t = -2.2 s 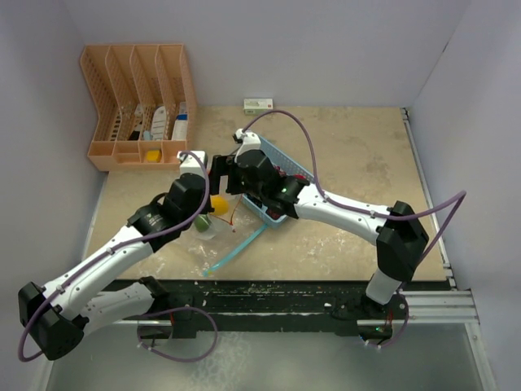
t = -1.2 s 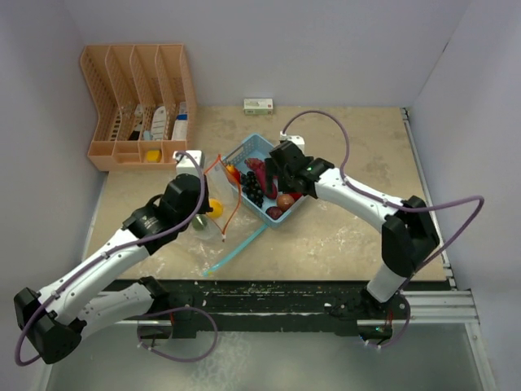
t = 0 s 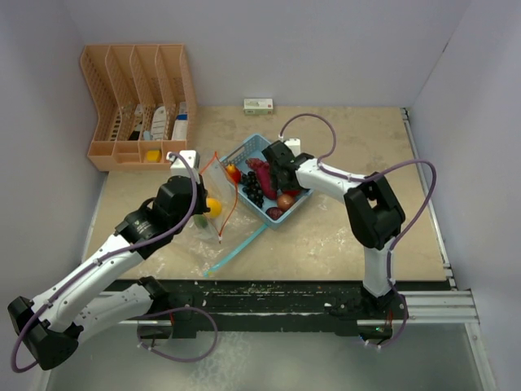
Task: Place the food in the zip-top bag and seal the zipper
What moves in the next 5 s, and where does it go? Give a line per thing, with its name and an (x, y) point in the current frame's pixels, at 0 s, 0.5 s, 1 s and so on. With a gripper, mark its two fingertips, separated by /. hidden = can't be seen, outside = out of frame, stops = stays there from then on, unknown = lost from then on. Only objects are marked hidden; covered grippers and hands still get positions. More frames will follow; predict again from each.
red apple: (293, 187) (280, 165) (236, 187) (222, 201) (222, 205) (222, 208) stops
round brown fruit with stem: (285, 202) (286, 202) (286, 202) (286, 202) (286, 202) (286, 202) (286, 202) (284, 202) (282, 197) (253, 174) (232, 185)
robot's right gripper: (281, 186)/(303, 185) (273, 166)/(297, 164) (240, 190)/(251, 174) (219, 202)/(232, 188) (208, 184)/(231, 171) (235, 183)/(261, 170) (269, 192)/(295, 187) (275, 203)/(292, 199) (277, 200)/(292, 196) (253, 179)/(266, 171) (224, 203)/(235, 192)

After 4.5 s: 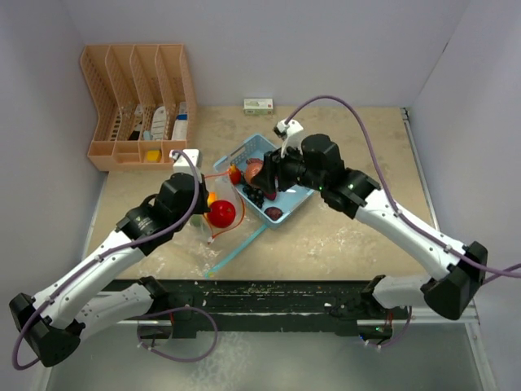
yellow fruit: (210, 201) (211, 215) (217, 219) (211, 221) (211, 221) (211, 221) (211, 221) (210, 221) (209, 221) (212, 218) (213, 215)
round brown fruit with stem: (255, 173) (234, 184) (221, 180) (235, 200) (242, 214) (242, 214) (240, 213) (234, 209) (224, 208) (271, 245) (335, 280)
robot's right gripper: (252, 180)/(265, 172) (224, 203)/(235, 192) (209, 183)/(226, 173) (223, 184)/(249, 168) (237, 211)/(261, 197) (246, 211)/(262, 200) (260, 224)/(263, 222) (244, 217)/(247, 216) (231, 202)/(234, 201) (230, 181)/(234, 180) (245, 189)/(272, 180)

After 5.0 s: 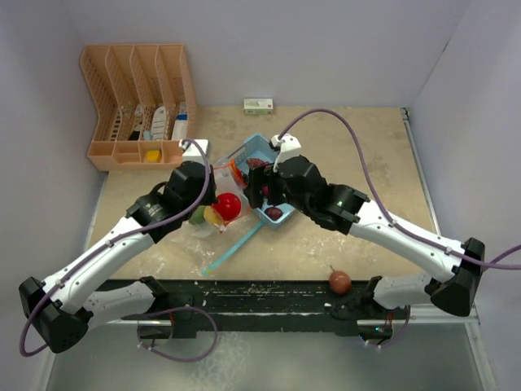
clear zip-top bag with orange zipper: (220, 195) (230, 182) (226, 187) (223, 181) (223, 190) (209, 202) (204, 208) (209, 208) (212, 208) (216, 209) (219, 209)
yellow fruit: (213, 215) (231, 202) (228, 208) (234, 203) (226, 210) (205, 218) (196, 221) (200, 222) (204, 223) (207, 224) (209, 225)
green and orange mango: (200, 212) (225, 182) (220, 186) (228, 183) (232, 189) (217, 203) (204, 210) (206, 210) (209, 211) (213, 212) (217, 213)
red apple: (227, 206) (234, 195) (229, 202) (220, 196) (215, 192) (206, 196) (205, 201) (209, 202) (212, 203) (217, 205) (221, 207)
round brown fruit with stem: (339, 282) (367, 282) stops
robot's left gripper: (214, 185)/(214, 185) (218, 172)/(218, 172) (219, 175)/(219, 175) (194, 192)/(194, 192) (189, 194)/(189, 194) (189, 192)/(189, 192) (187, 192)/(187, 192) (193, 191)/(193, 191) (197, 192)/(197, 192) (207, 195)/(207, 195) (211, 196)/(211, 196)
robot's right gripper: (246, 190)/(274, 181) (254, 208)/(280, 200) (244, 203)/(255, 199) (251, 159)/(252, 159) (240, 189)/(256, 181) (294, 206)/(325, 204) (326, 255)/(357, 264) (325, 257)/(351, 276) (317, 217)/(343, 235) (318, 216)/(346, 231) (323, 223)/(352, 237)

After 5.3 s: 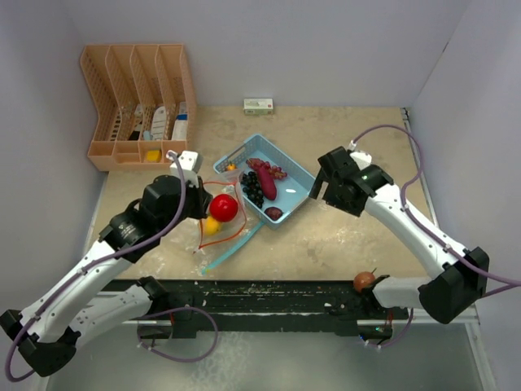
clear zip-top bag with orange zipper: (221, 209) (223, 207) (226, 206) (229, 206) (233, 205) (234, 205) (234, 205) (235, 206) (237, 207) (238, 206) (240, 202)
yellow fruit: (211, 225) (212, 225) (214, 224) (219, 225) (226, 225) (228, 226) (228, 226) (229, 226) (230, 226) (229, 224) (231, 221)
green and orange mango: (219, 214) (221, 213) (223, 212) (227, 213) (231, 214) (233, 214) (233, 214) (234, 215) (235, 215) (234, 213) (232, 211)
red apple: (223, 208) (224, 207) (225, 206) (230, 206) (235, 207) (237, 207) (237, 207) (237, 208) (237, 208) (237, 205) (237, 202)
robot's left gripper: (211, 196)/(211, 196) (212, 195)/(212, 195) (218, 195)/(218, 195) (222, 194)/(222, 194) (224, 195)/(224, 195) (224, 196)/(224, 196) (224, 196)/(224, 196) (226, 197)/(226, 197) (228, 195)/(228, 195) (229, 192)/(229, 192) (229, 189)/(229, 189)
robot's right gripper: (318, 196)/(347, 208) (318, 184)/(349, 190) (324, 239)/(350, 252) (330, 259)/(352, 281) (336, 258)/(354, 282) (346, 240)/(369, 260) (352, 246)/(369, 265) (334, 221)/(355, 237) (255, 181)/(282, 181) (258, 181)/(284, 179) (248, 192)/(273, 187)

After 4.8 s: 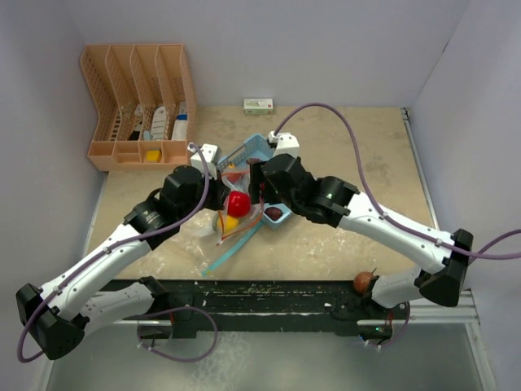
clear zip-top bag with orange zipper: (239, 204) (242, 196) (244, 188) (243, 185) (243, 187) (244, 189) (249, 188) (252, 187) stops
yellow fruit: (228, 222) (236, 218) (243, 213) (243, 211) (242, 213) (243, 215) (250, 215) (253, 216) (256, 217) stops
red apple: (237, 204) (236, 198) (235, 193) (234, 192) (234, 194) (236, 196) (241, 196) (243, 196) (246, 198) stops
robot's left gripper: (229, 189)/(229, 189) (231, 187)/(231, 187) (201, 179)/(220, 192) (270, 212)/(278, 231) (306, 245)/(313, 271) (333, 257)/(335, 285) (352, 261)/(352, 288) (363, 263)/(361, 292) (365, 263)/(365, 291) (369, 265)/(367, 293) (370, 274)/(368, 293)
robot's right gripper: (250, 188)/(276, 184) (255, 189)/(255, 189) (257, 164)/(258, 164) (250, 158)/(250, 158) (255, 160)/(255, 160) (258, 163)/(258, 163) (263, 160)/(263, 160) (266, 160)/(266, 160) (269, 160)/(270, 160) stops

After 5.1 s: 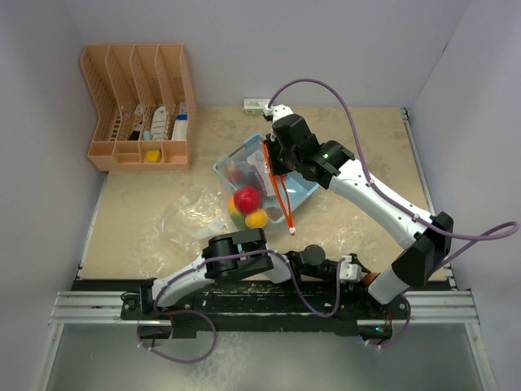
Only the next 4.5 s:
round brown fruit with stem: (370, 282) (356, 267) (342, 253) (328, 243) (286, 220) (289, 207) (287, 203) (279, 204) (265, 203) (275, 204)
robot's left gripper: (371, 276)/(369, 292) (363, 272)/(363, 289) (335, 248)/(340, 263) (319, 236)/(326, 254) (277, 218)/(289, 231) (271, 207)/(286, 217) (287, 205)/(302, 214) (270, 205)/(287, 211) (254, 204)/(270, 208) (262, 203)/(278, 209)
robot's right gripper: (271, 162)/(271, 162) (272, 162)/(272, 162) (273, 162)/(273, 162) (275, 163)/(275, 163) (275, 168)/(275, 168) (275, 170)/(275, 170) (270, 170)/(270, 170) (268, 172)/(268, 172) (273, 176)/(273, 176) (275, 174)/(275, 173)

